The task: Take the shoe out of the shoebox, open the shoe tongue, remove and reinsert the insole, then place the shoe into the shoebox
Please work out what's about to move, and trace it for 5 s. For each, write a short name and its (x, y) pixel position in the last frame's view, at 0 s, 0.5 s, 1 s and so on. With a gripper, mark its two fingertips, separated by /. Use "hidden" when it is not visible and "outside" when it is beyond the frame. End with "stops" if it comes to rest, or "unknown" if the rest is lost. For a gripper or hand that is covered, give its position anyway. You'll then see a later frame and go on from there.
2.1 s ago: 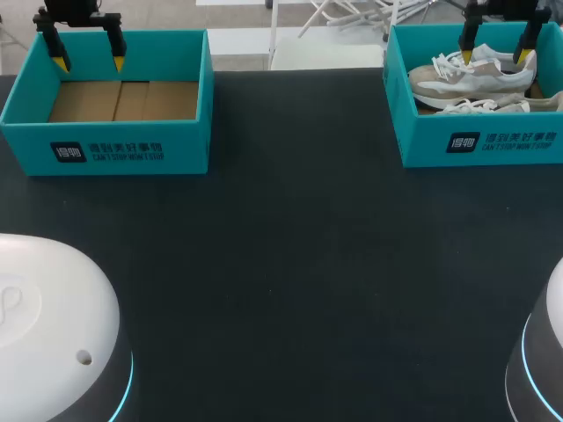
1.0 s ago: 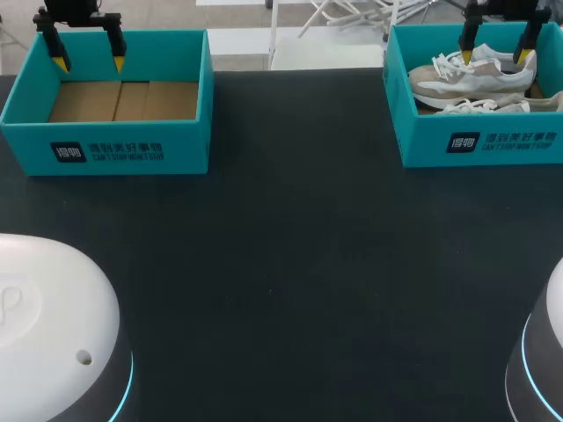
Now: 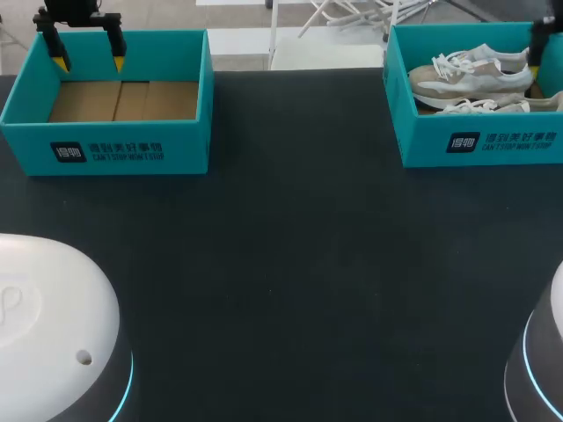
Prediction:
white and beige sneaker: (499, 120) (499, 120) (499, 120) (501, 104) (503, 81) (500, 62) (491, 59) (440, 93) (383, 135) (341, 171) (335, 182)
black and blue insole: hidden hidden hidden hidden hidden hidden hidden (410, 120) (385, 141) (343, 175) (337, 187)
robot's right gripper: (534, 81)/outside (540, 112)/outside (545, 121)/outside (560, 114)/outside outside outside outside (526, 82)/(531, 81) (454, 142)/(459, 141) (434, 171)/(440, 170) (435, 171)/(440, 171)

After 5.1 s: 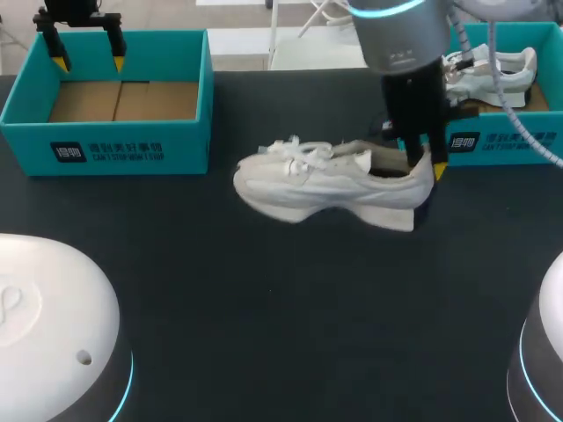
white and beige sneaker: (334, 185) (306, 235) (298, 264) stops
black and blue insole: (336, 189) (308, 238) (299, 266) stops
robot's right gripper: (431, 179)/(436, 178) (395, 228)/(400, 227) (377, 259)/(382, 258) (373, 263)/(389, 260) (332, 249)/(381, 231) (342, 256)/(386, 229) (370, 273)/(395, 233) (387, 279)/(386, 232) (399, 283)/(396, 241) (414, 282)/(413, 243) (407, 286)/(403, 248)

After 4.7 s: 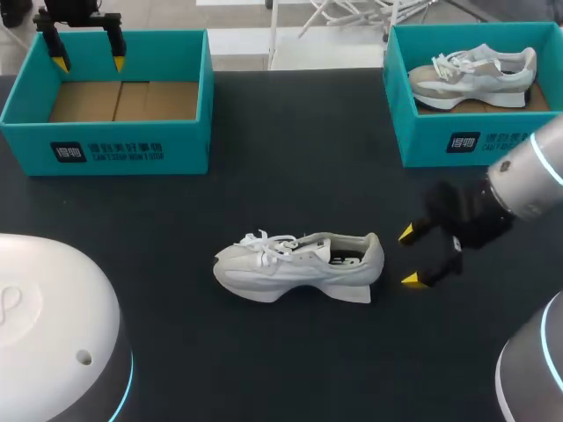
white and beige sneaker: (299, 268) (299, 268) (299, 268) (299, 268) (299, 268) (299, 268) (299, 268) (299, 268) (301, 267) (312, 263) (319, 260)
black and blue insole: (301, 270) (301, 270) (301, 270) (301, 270) (301, 270) (301, 270) (301, 270) (301, 270) (302, 269) (313, 265) (320, 262)
robot's right gripper: (407, 287)/(404, 249) (408, 288)/(405, 250) (408, 288)/(405, 250) (408, 288)/(405, 250) (409, 288)/(405, 250) (405, 284)/(404, 247) (377, 286)/(376, 249) (351, 297)/(351, 259) (343, 299)/(342, 264) (366, 286)/(361, 253) (366, 285)/(359, 252)

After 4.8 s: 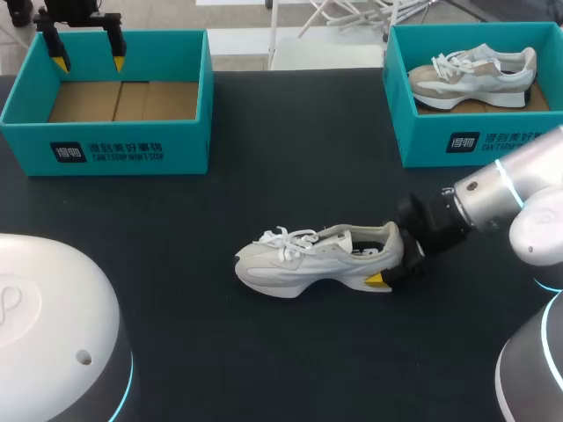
robot's left gripper: (72, 73)/(118, 72) (74, 71)/(120, 69) (108, 106)/(157, 94) (128, 135)/(178, 123) (162, 181)/(213, 171) (225, 221)/(275, 212) (271, 231)/(321, 224) (308, 236)/(357, 233) (309, 242)/(354, 242) (300, 240)/(342, 240) (306, 239)/(316, 238)

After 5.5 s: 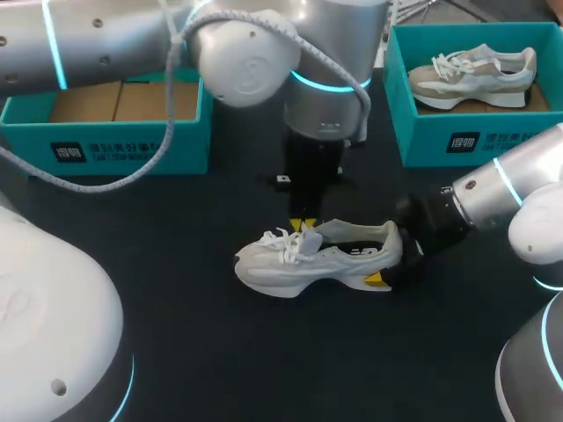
robot's left gripper: (299, 232)/(301, 232) (252, 238)/(254, 238) (233, 265)/(237, 265) (219, 262)/(251, 262) (219, 225)/(270, 232) (233, 203)/(278, 222) (265, 202)/(290, 226) (282, 210)/(283, 214) (297, 211)/(297, 212) (328, 219)/(328, 219) (344, 238)/(344, 239)

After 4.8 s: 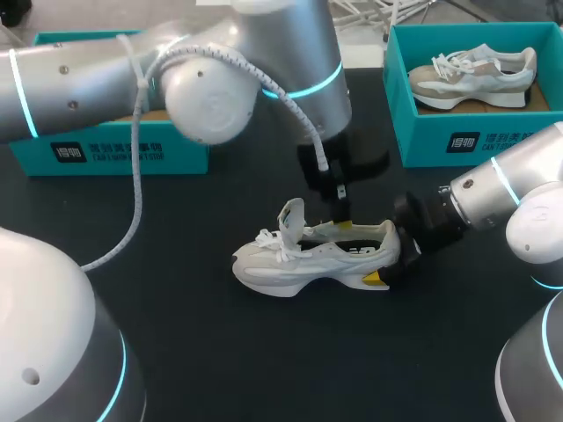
black and blue insole: (318, 261) (318, 261) (318, 261) (318, 261) (318, 261) (318, 261) (318, 259) (318, 256) (319, 248) (322, 240) (333, 238)
robot's left gripper: (345, 226)/(345, 226) (345, 244)/(345, 245) (347, 248)/(347, 249) (345, 249)/(345, 250) (334, 262)/(334, 263) (340, 262)/(340, 271) (341, 259)/(340, 273) (338, 259)/(338, 260) (325, 240)/(326, 241) (332, 228)/(332, 229) (345, 226)/(345, 226)

